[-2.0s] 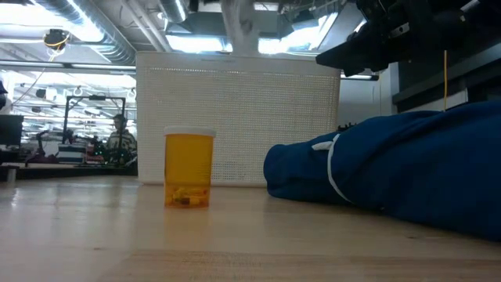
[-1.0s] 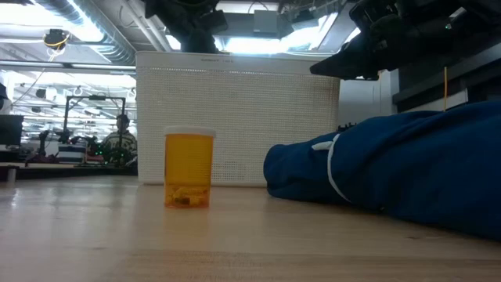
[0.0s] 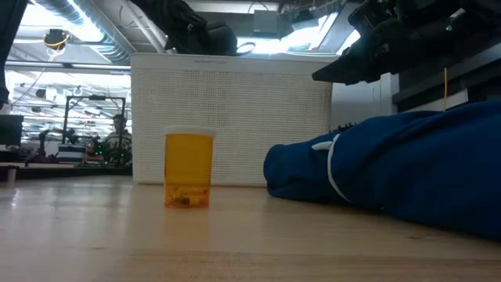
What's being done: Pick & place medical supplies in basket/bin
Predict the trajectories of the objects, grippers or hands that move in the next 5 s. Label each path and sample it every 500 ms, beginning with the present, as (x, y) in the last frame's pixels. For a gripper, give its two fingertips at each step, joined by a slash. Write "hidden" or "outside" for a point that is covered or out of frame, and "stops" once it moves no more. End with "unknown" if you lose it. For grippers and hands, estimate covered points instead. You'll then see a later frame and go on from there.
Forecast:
robot's left gripper: (225, 126)/(224, 126) (227, 123)/(224, 125) (230, 112)/(226, 117) (230, 60)/(227, 63) (189, 48)/(189, 48) (163, 37)/(163, 37) (126, 30)/(126, 30) (122, 26)/(122, 26) stops
robot's right gripper: (311, 75)/(310, 75) (311, 76)/(311, 76) (313, 80)/(312, 80) (313, 82)/(313, 82) (315, 85)/(315, 85) (314, 73)/(314, 73) (342, 62)/(342, 62) (384, 41)/(384, 41) outside outside outside

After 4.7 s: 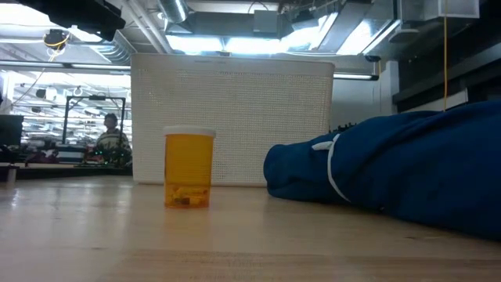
rolled blue cloth with white band: (403, 167) (403, 167) (403, 167) (403, 167) (403, 167) (399, 168) (398, 168) (397, 152) (396, 114) (396, 76) (393, 54)
robot's right gripper: outside outside outside/(420, 16) (422, 23)/(424, 66) (382, 91)/(400, 109) (347, 153)/(376, 154) (351, 189)/(378, 179) (360, 193)/(377, 184) (364, 141)/(375, 142) (375, 59)/(376, 68) (379, 84)/(375, 98)

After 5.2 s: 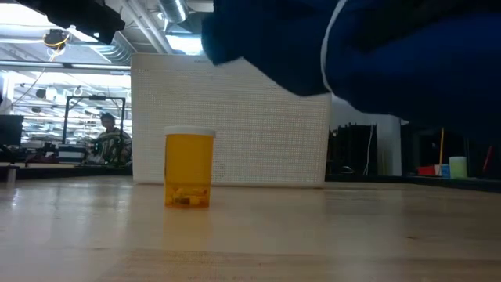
rolled blue cloth with white band: (391, 49) (389, 17) (351, 13) (313, 9) (284, 15) (270, 36) (262, 49) hidden hidden hidden hidden
robot's left gripper: (122, 26)/(121, 26) (124, 18)/(123, 18) outside (150, 4)/(150, 4) (150, 10)/(150, 10) stops
robot's right gripper: (353, 50)/(348, 69) outside outside outside (262, 1)/(266, 8) (251, 35)/(257, 41) (245, 50)/(251, 55) (244, 79)/(250, 82) (239, 109)/(245, 111) (241, 137)/(247, 138) (241, 140)/(246, 141)

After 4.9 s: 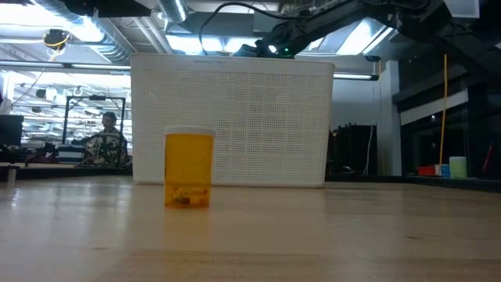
robot's left gripper: (149, 13)/(149, 13) (149, 13)/(149, 13) (149, 13)/(149, 13) (149, 13)/(149, 13) (149, 13)/(149, 13) (148, 18)/(148, 18) (148, 18)/(148, 18) (151, 5)/(151, 5) (171, 11)/(171, 11) (153, 0)/(153, 0) (142, 27)/(135, 23)
robot's right gripper: (241, 140)/(246, 141) (241, 140)/(245, 140) (243, 141)/(251, 143) (244, 129)/(253, 132) (251, 75)/(259, 83) (262, 57)/(268, 66) (282, 39)/(285, 48) (288, 25)/(291, 36) (292, 2)/(289, 19) outside/(315, 3) (344, 9)/(327, 34)

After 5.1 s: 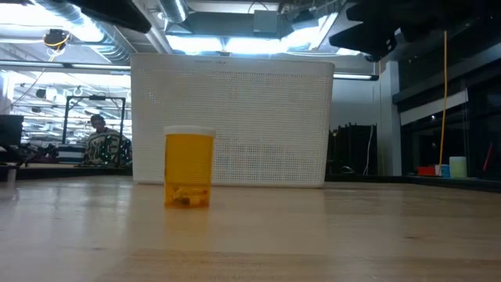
orange pill bottle with white cap: (189, 167) (189, 167) (189, 167) (189, 167) (193, 167) (193, 133) (191, 89) (184, 23) (190, 1) (204, 1) (218, 11)
robot's left gripper: (147, 30)/(138, 24) (163, 52)/(142, 45) (156, 106)/(139, 108) (177, 152)/(172, 162) (200, 158)/(198, 159) (204, 158)/(203, 160) (211, 137)/(207, 132) (192, 31)/(184, 10) outside outside (212, 5)/outside
robot's right gripper: (345, 11)/(328, 38) (345, 14)/(329, 41) (346, 19)/(331, 49) (348, 28)/(333, 54) (349, 28)/(333, 54) (349, 29)/(333, 55) (349, 29)/(333, 55) (350, 34)/(334, 59) (349, 32)/(333, 54) (342, 33)/(328, 54) (342, 35)/(328, 53)

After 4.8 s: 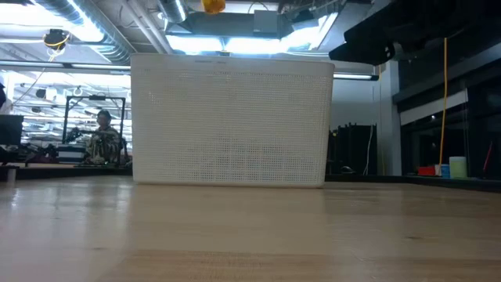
orange pill bottle with white cap: (213, 1) (225, 27) (240, 48) hidden hidden hidden hidden hidden hidden hidden hidden
robot's left gripper: outside (224, 28)/(224, 20) (242, 48)/(241, 43) (247, 103)/(247, 100) (246, 131)/(244, 129) (240, 138)/(237, 136) (240, 138)/(237, 136) (242, 137)/(239, 135) (245, 124)/(241, 121) (233, 60)/(229, 57) (209, 50)/(208, 49)
robot's right gripper: (342, 35)/(328, 53) (341, 35)/(327, 53) (342, 36)/(327, 53) (343, 40)/(328, 55) (345, 46)/(330, 60) (345, 46)/(330, 60) (345, 46)/(330, 60) (345, 46)/(330, 60) (345, 47)/(330, 61) (345, 48)/(330, 61) (340, 51)/(328, 65)

